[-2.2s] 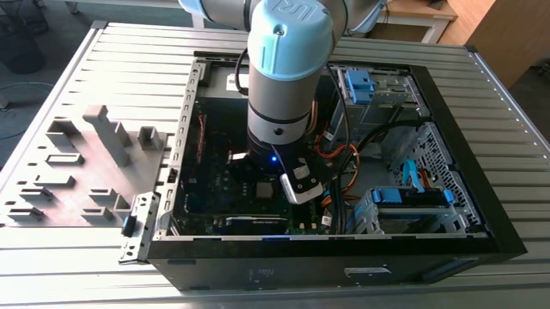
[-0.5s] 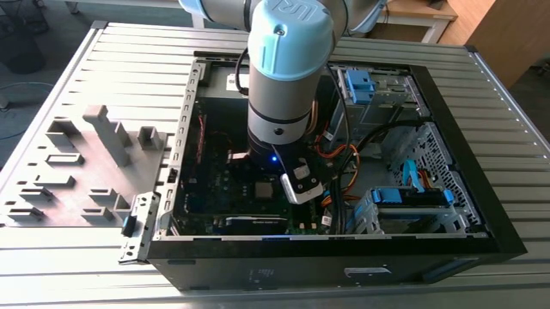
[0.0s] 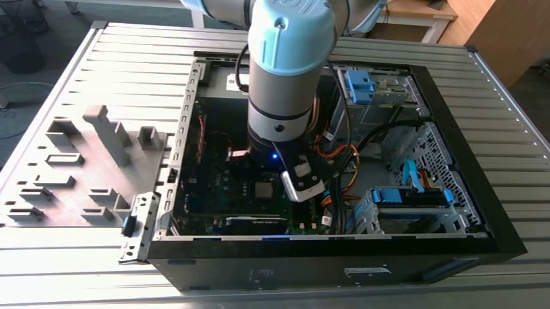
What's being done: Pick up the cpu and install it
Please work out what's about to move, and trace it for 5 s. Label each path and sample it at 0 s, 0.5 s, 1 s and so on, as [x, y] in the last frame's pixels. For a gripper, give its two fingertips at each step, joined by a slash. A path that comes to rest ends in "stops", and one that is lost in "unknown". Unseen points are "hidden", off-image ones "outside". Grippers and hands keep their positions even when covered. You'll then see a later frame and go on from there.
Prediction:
gripper: [284, 192]/[259, 191] [284, 191]/[259, 189] [284, 191]/[259, 189] [281, 191]/[262, 190] [276, 191]/[267, 191] [272, 191]/[271, 191] stops

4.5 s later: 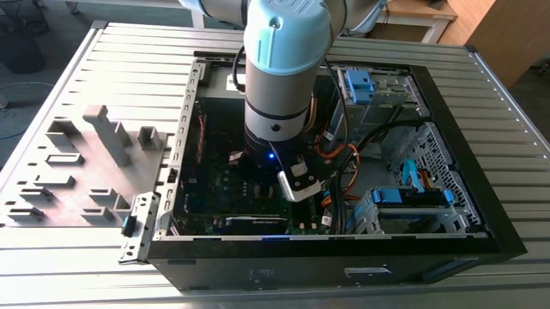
gripper: [269, 192]/[269, 192] [269, 193]/[269, 193] [269, 193]/[269, 193] [269, 194]/[269, 194] [269, 194]/[269, 194] [269, 194]/[269, 194] [269, 192]/[269, 192] [270, 188]/[269, 188] [270, 183]/[270, 183] stops

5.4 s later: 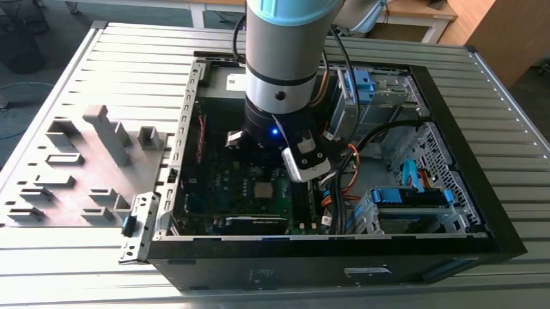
gripper: [271, 178]/[270, 178] [271, 178]/[270, 178] [274, 178]/[273, 178] [282, 178]/[281, 178] [284, 179]/[284, 179] [284, 179]/[284, 179] [290, 179]/[290, 179] stops

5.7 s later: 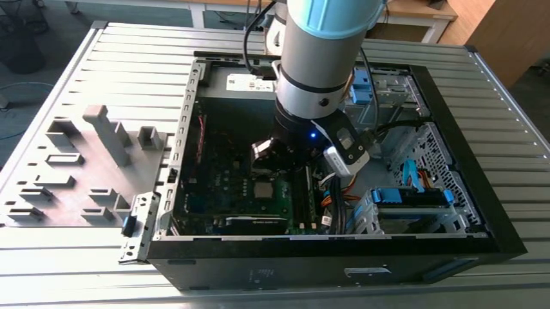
gripper: [292, 178]/[291, 178] [295, 178]/[294, 178] [296, 176]/[295, 176] [295, 171]/[295, 171] [294, 166]/[294, 166] stops

